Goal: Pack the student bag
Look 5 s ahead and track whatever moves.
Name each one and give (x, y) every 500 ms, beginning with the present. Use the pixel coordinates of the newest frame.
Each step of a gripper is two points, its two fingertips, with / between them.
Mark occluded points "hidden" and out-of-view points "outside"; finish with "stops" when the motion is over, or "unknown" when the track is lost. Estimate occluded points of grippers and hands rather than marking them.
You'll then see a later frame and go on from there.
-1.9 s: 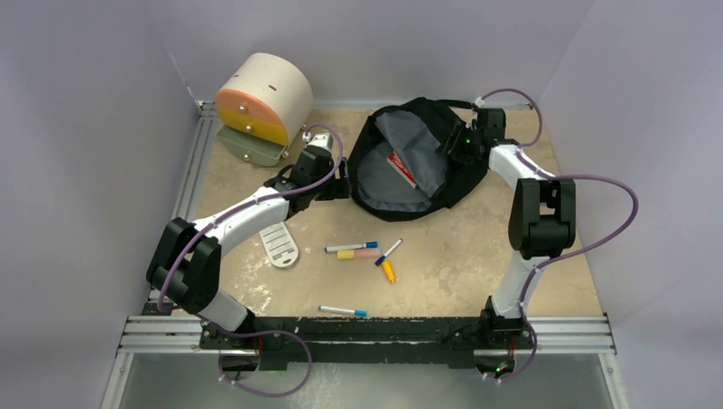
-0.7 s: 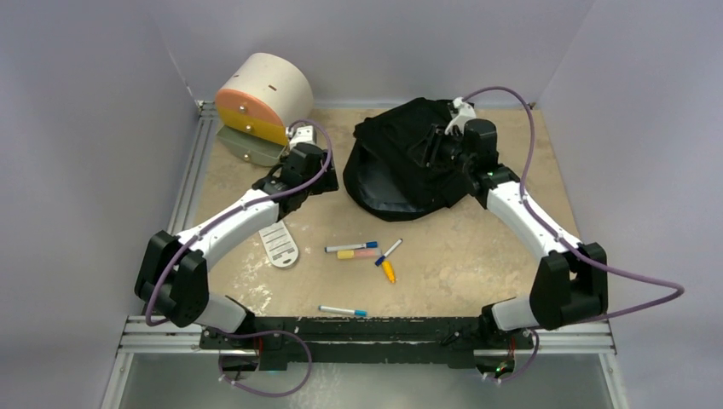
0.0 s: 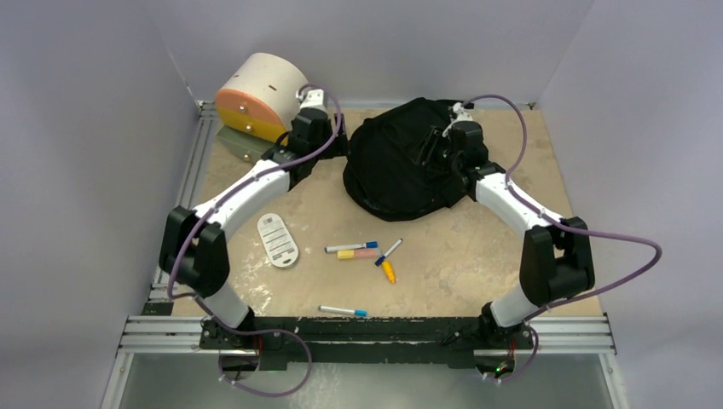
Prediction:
robot's left gripper: (319, 144)/(345, 142) (365, 146)/(389, 153) (408, 175)/(429, 183) (413, 189)/(434, 198) (405, 190)/(425, 196) (412, 194)/(423, 197) (414, 197)/(415, 198) (393, 200)/(395, 201) (372, 192)/(377, 193) (388, 194)/(404, 204) (386, 197)/(409, 199)
robot's right gripper: (410, 154)/(422, 158) (450, 176)/(464, 185) (444, 185)/(456, 195) (439, 191)/(439, 191) (432, 194)/(432, 194) stops

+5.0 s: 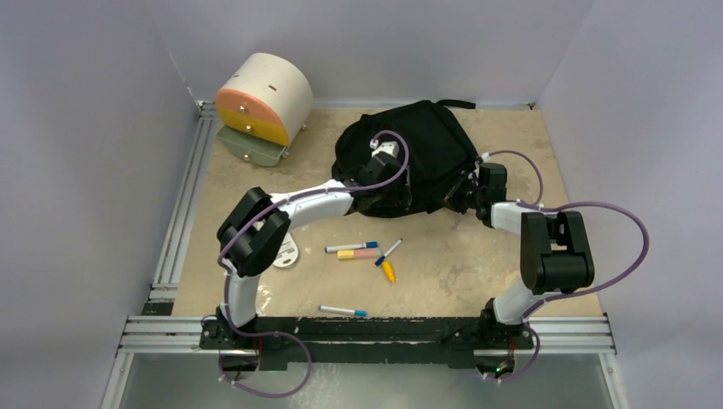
robot's left gripper: (386, 198)/(409, 198) (392, 203)/(408, 198) (402, 201)/(403, 201) (398, 195)/(399, 195) (371, 190)/(373, 191) (351, 188)/(353, 188) (359, 177)/(361, 178) (360, 181)/(361, 182) (359, 182)/(361, 182) (356, 181)/(358, 181) (355, 170)/(356, 170)
robot's right gripper: (434, 196)/(434, 196) (434, 197)/(434, 197) (434, 197)/(434, 197) (435, 196)/(435, 196) (439, 195)/(439, 195) (451, 193)/(451, 194) (438, 168)/(450, 170) (384, 204)/(394, 191) (362, 202)/(370, 185) (366, 197)/(370, 189) (370, 189)/(370, 189)

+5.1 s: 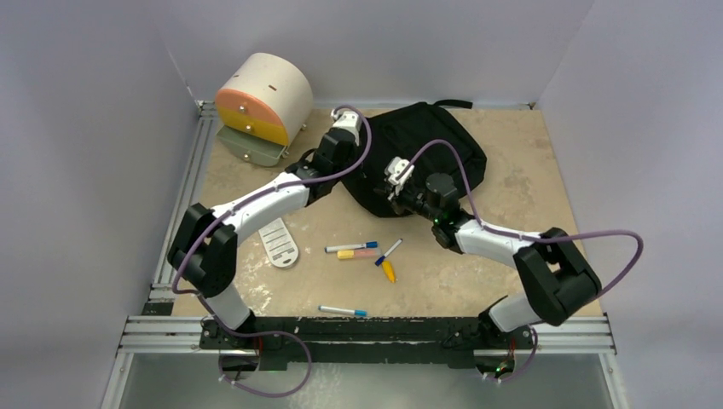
black backpack: (412, 160) (412, 164) (414, 170) (416, 176) (419, 183) (420, 184) (420, 185) (422, 186) stops
robot's left gripper: (357, 162)/(359, 162) (348, 149)/(349, 150) (335, 135)/(337, 135) (345, 145)/(347, 146) (370, 168)/(371, 169) (371, 169)/(373, 170) (369, 170)/(371, 170) (366, 153)/(368, 154) (371, 144)/(373, 145) (384, 144)/(385, 145) (382, 149)/(384, 150)
robot's right gripper: (373, 188)/(373, 188) (383, 196)/(383, 196) (386, 205)/(386, 204) (371, 194)/(381, 182) (370, 196)/(383, 185) (363, 202)/(376, 194) (364, 203)/(364, 203) (371, 212)/(371, 211) (374, 213)/(374, 213) (378, 210)/(378, 210) (383, 210)/(383, 209)

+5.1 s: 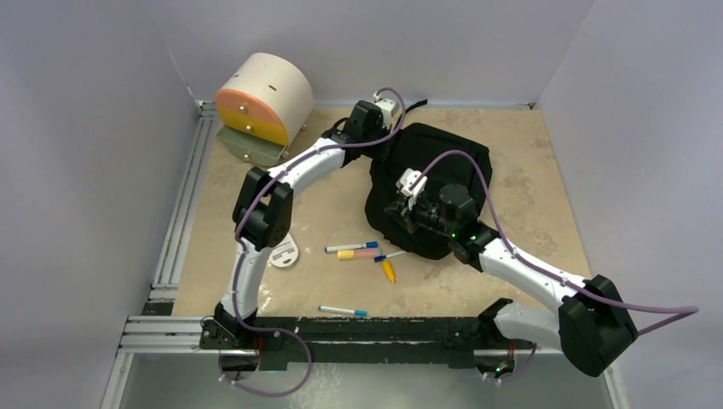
black backpack: (427, 189) (425, 187) (415, 181) (410, 179) stops
robot's left gripper: (382, 150)/(384, 150) (370, 140)/(383, 143) (303, 104)/(329, 102) (317, 160)/(340, 160) (366, 189)/(386, 196) (360, 211)/(380, 218) (362, 214)/(382, 221) (382, 211)/(401, 220) (407, 221)/(425, 232) (404, 231)/(422, 242) (403, 233)/(421, 244)
robot's right gripper: (383, 210)/(383, 209) (379, 212)/(379, 212) (348, 173)/(351, 171) (381, 142)/(395, 144) (437, 160)/(449, 170) (440, 169)/(448, 177) (437, 177)/(444, 184) (437, 180)/(437, 180) (438, 178)/(438, 178) (432, 166)/(432, 166) (415, 155)/(415, 155)

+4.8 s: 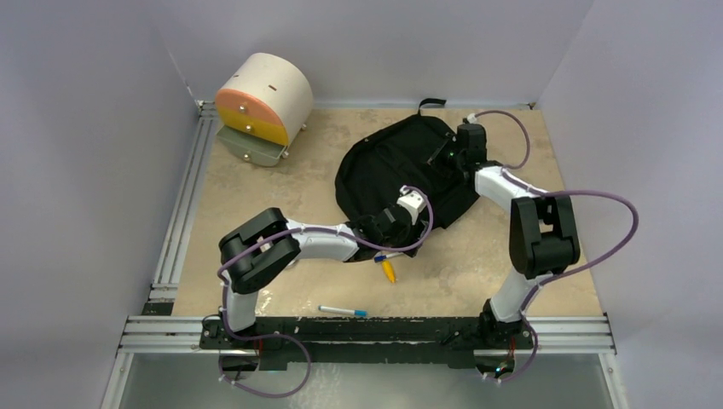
robot's left gripper: (403, 232)/(421, 243) (402, 233)/(421, 244) (403, 233)/(421, 244) (403, 234)/(421, 244) (403, 234)/(421, 244) (398, 233)/(418, 244) (361, 221)/(384, 225) (349, 223)/(372, 225) stops
robot's right gripper: (422, 160)/(422, 160) (402, 144)/(402, 144) (387, 132)/(387, 132) (382, 125)/(382, 125) (384, 119)/(389, 121) (413, 104)/(425, 107) (432, 105)/(449, 113) (422, 153)/(446, 154) (404, 167)/(428, 163) (393, 175)/(420, 168) (401, 174)/(413, 171)

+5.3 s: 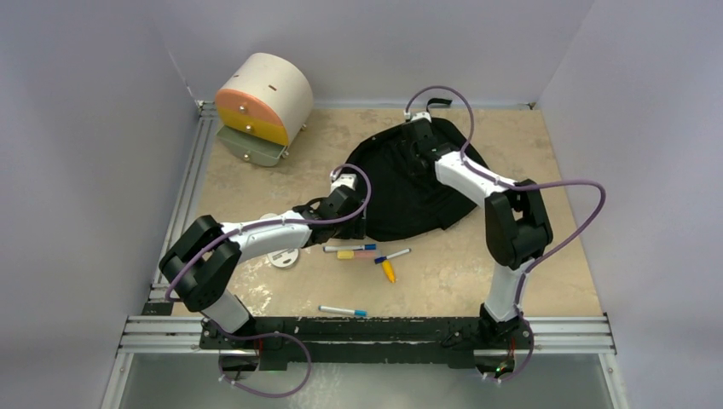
robot's left gripper: (339, 227)/(362, 229) (335, 225)/(360, 227) (331, 201)/(357, 194) (336, 200)/(351, 196) (343, 172)/(357, 171) (341, 168)/(356, 168) (342, 168)/(356, 169) (342, 168)/(357, 169) (344, 169)/(358, 169) (342, 165)/(358, 166) (372, 153)/(388, 154)
robot's right gripper: (420, 165)/(420, 165) (423, 157)/(423, 157) (421, 162)/(428, 161) (412, 171)/(426, 169) (390, 182)/(410, 176) (388, 177)/(408, 172) (397, 170)/(413, 167) (402, 171)/(409, 169) (421, 165)/(421, 165) (421, 155)/(421, 155) (420, 153)/(420, 153)

